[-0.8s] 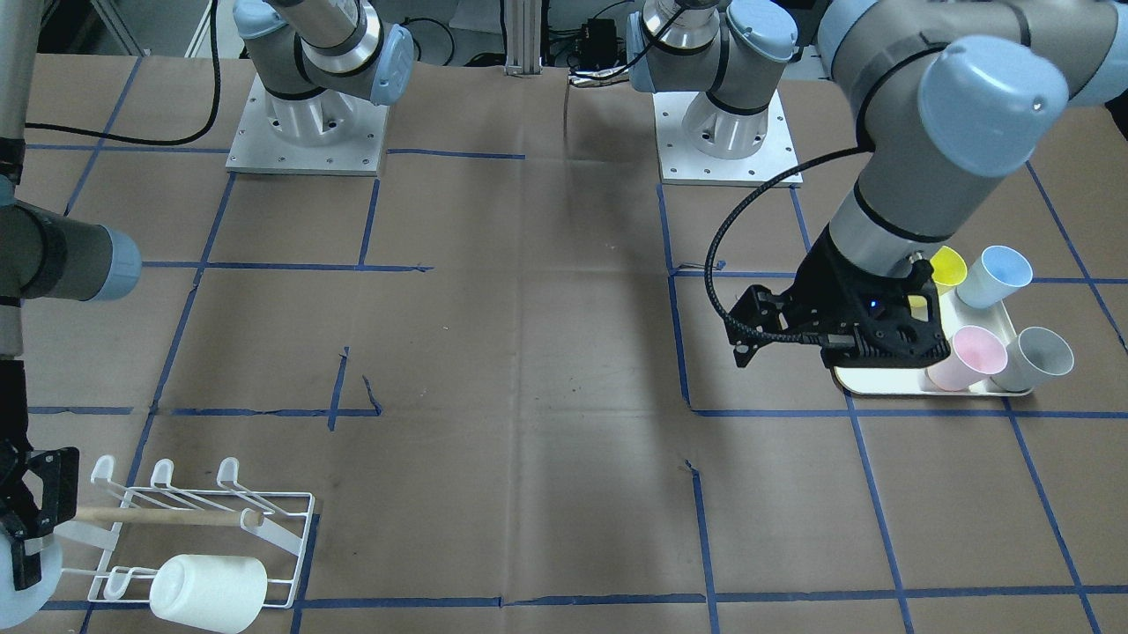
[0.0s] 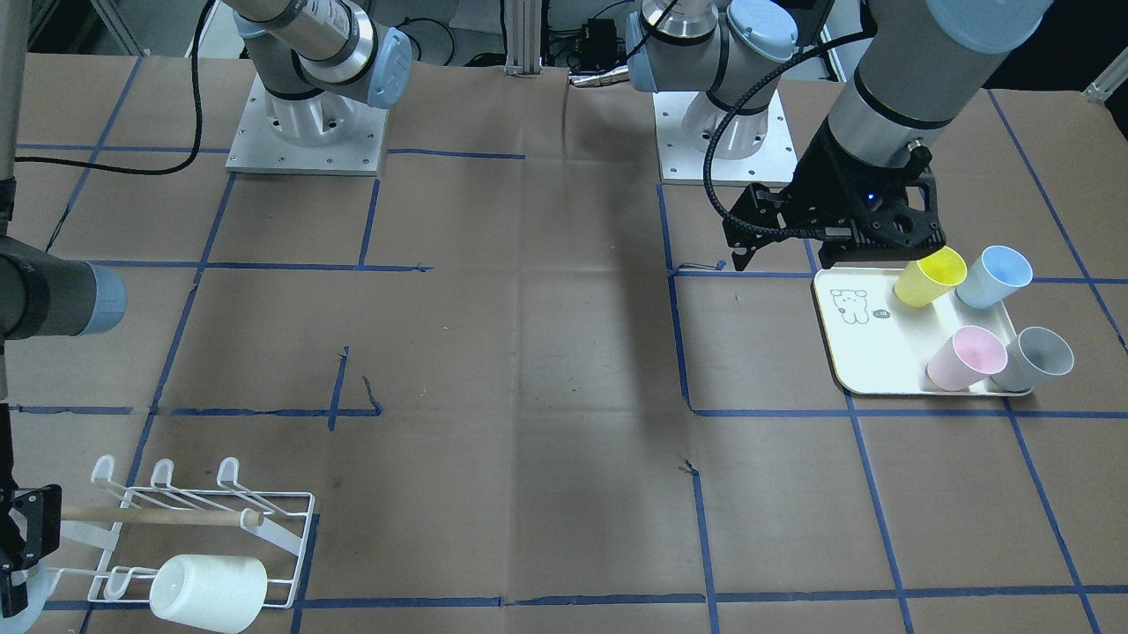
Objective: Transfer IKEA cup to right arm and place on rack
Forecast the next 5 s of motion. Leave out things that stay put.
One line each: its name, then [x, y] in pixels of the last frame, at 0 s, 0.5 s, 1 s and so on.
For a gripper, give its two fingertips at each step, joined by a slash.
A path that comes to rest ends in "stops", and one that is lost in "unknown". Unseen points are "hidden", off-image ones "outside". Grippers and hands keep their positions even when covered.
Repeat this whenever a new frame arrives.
pale blue cup: [3, 597] [22, 590] [36, 583] [53, 586] [70, 589] stops
robot's right gripper: [9, 615]/outside [34, 603]/outside [51, 594]/outside [62, 583]/outside [58, 581]/outside [39, 549]/outside [115, 480]/[5, 497] [227, 365]/[133, 371] [286, 237]/[197, 242] [303, 192]/[218, 190] [323, 214]/[240, 202]

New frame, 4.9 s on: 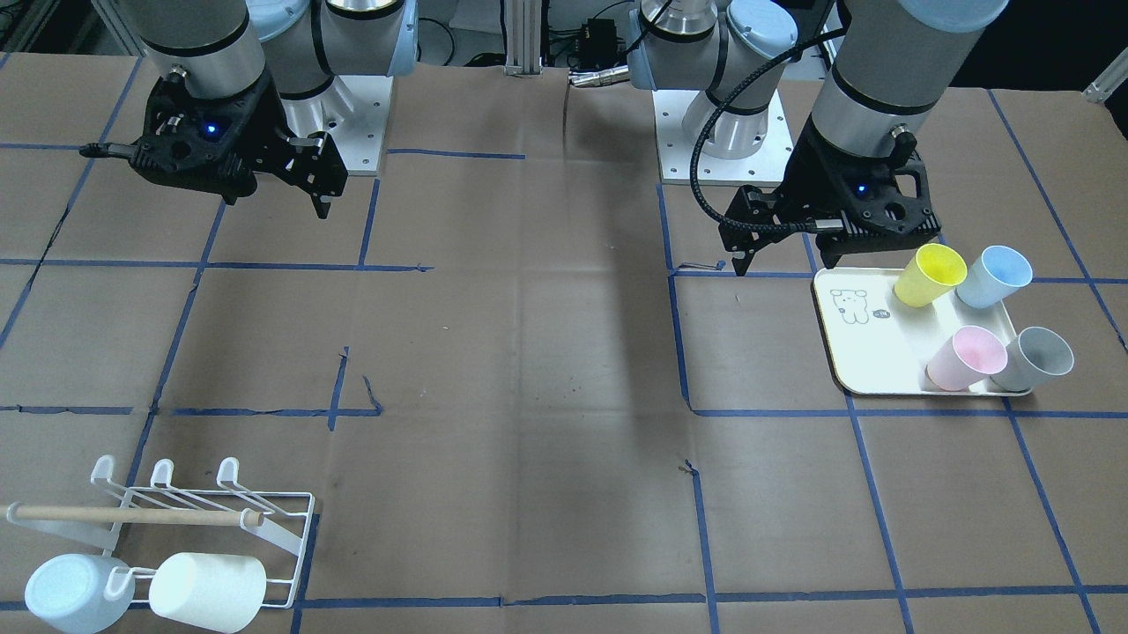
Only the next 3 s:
robot's right gripper: [322, 211]/[239, 199] [337, 226]/[255, 217] [334, 237]/[249, 230] stops

